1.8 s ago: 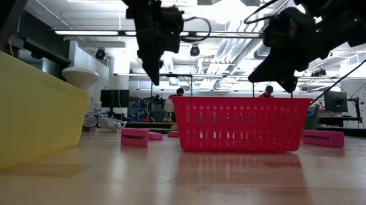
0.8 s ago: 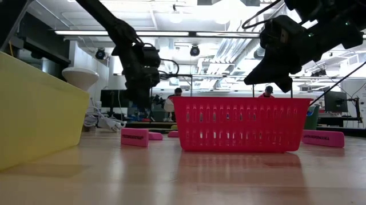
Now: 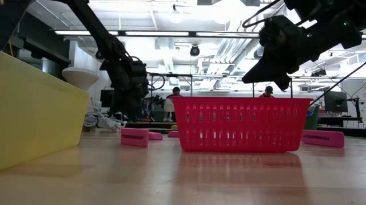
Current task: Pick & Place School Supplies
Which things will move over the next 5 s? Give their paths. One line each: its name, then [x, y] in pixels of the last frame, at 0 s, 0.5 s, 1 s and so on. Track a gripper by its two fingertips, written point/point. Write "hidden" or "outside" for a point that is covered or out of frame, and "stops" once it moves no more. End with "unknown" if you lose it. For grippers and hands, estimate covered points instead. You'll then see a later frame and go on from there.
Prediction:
robot's left gripper: [134, 119]/[138, 115] [136, 130]/[140, 125] [137, 130]/[141, 124] [138, 129]/[142, 123] [140, 129]/[143, 123] [143, 129]/[147, 123] [145, 129]/[149, 124] [147, 129]/[150, 123] [148, 128]/[152, 122] [147, 126]/[150, 121] [150, 122]/[152, 116]
robot's right gripper: [243, 80]/[243, 80] [241, 79]/[241, 79] [207, 83]/[207, 83] [181, 106]/[181, 106] [180, 122]/[180, 122] [187, 128]/[187, 128] [186, 129]/[186, 129] [182, 133]/[182, 133] stops

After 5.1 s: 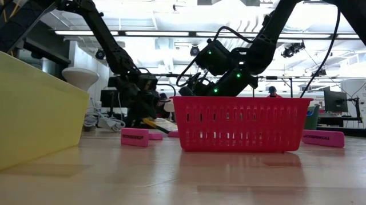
yellow and green crayon box: [161, 126] [162, 125] [162, 123] [161, 112] [160, 97] [157, 74] [129, 47] [77, 16] [23, 14] [3, 48] hidden
robot's left gripper: [150, 122]/[153, 116] [153, 121]/[155, 116] [154, 117]/[155, 115] [154, 113]/[154, 112] [155, 99]/[155, 97] [147, 70]/[148, 68] [123, 43]/[123, 41] [74, 7]/[74, 4] [20, 0]/outside outside outside
robot's right gripper: [182, 133]/[182, 133] [182, 133]/[182, 133] [182, 134]/[182, 134] [186, 137]/[186, 137] [185, 137]/[185, 137] [191, 124]/[191, 124] stops

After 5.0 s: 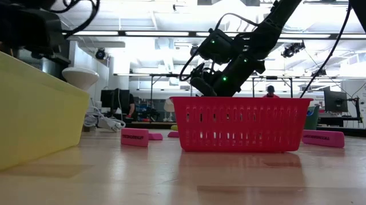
robot's left gripper: outside outside outside outside outside outside outside outside [88, 47]/[88, 33] [121, 10]/outside [147, 7]/[143, 2]
robot's right gripper: [192, 125]/[192, 125] [192, 125]/[192, 125] [192, 125]/[192, 125] [192, 125]/[192, 125] [191, 125]/[191, 125] [191, 125]/[191, 125] [191, 125]/[191, 125] [191, 125]/[191, 125] [191, 125]/[191, 125] [185, 119]/[185, 119] [182, 112]/[182, 112]

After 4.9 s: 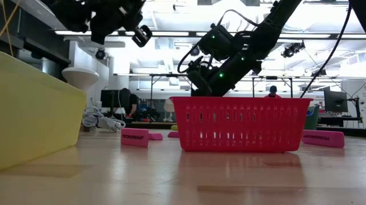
robot's left gripper: outside [151, 32]/[148, 28] [152, 57]/[152, 55] [157, 52]/[157, 50] [156, 51]/[156, 49] [157, 49]/[157, 47] [157, 49]/[157, 47] [157, 49]/[157, 47] [157, 49]/[157, 46] [157, 48]/[157, 45] [158, 46]/[157, 42]
robot's right gripper: [183, 116]/[183, 116] [184, 87]/[184, 87] [190, 75]/[190, 75] [193, 84]/[193, 84] [187, 102]/[187, 102] [185, 104]/[185, 104] [181, 104]/[181, 104] [182, 112]/[183, 112] [179, 110]/[181, 111] [178, 113]/[181, 114] [182, 117]/[185, 118]

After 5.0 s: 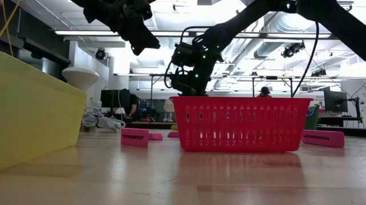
robot's right gripper: [182, 117]/[185, 118] [184, 119]/[188, 119] [176, 107]/[180, 109] [184, 111]/[188, 112] [188, 118]/[193, 118] [189, 120]/[194, 120] [190, 122]/[195, 123] stops

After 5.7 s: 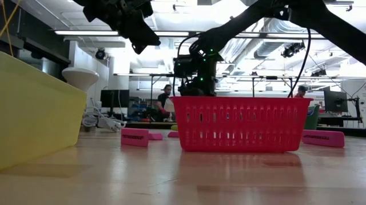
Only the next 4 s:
robot's right gripper: [201, 124]/[204, 125] [199, 124]/[205, 125] [201, 128]/[208, 128] [199, 129]/[205, 129] [199, 130]/[206, 129] [199, 131]/[206, 131] [200, 137]/[206, 137] [202, 136]/[207, 135] [203, 132]/[206, 131]

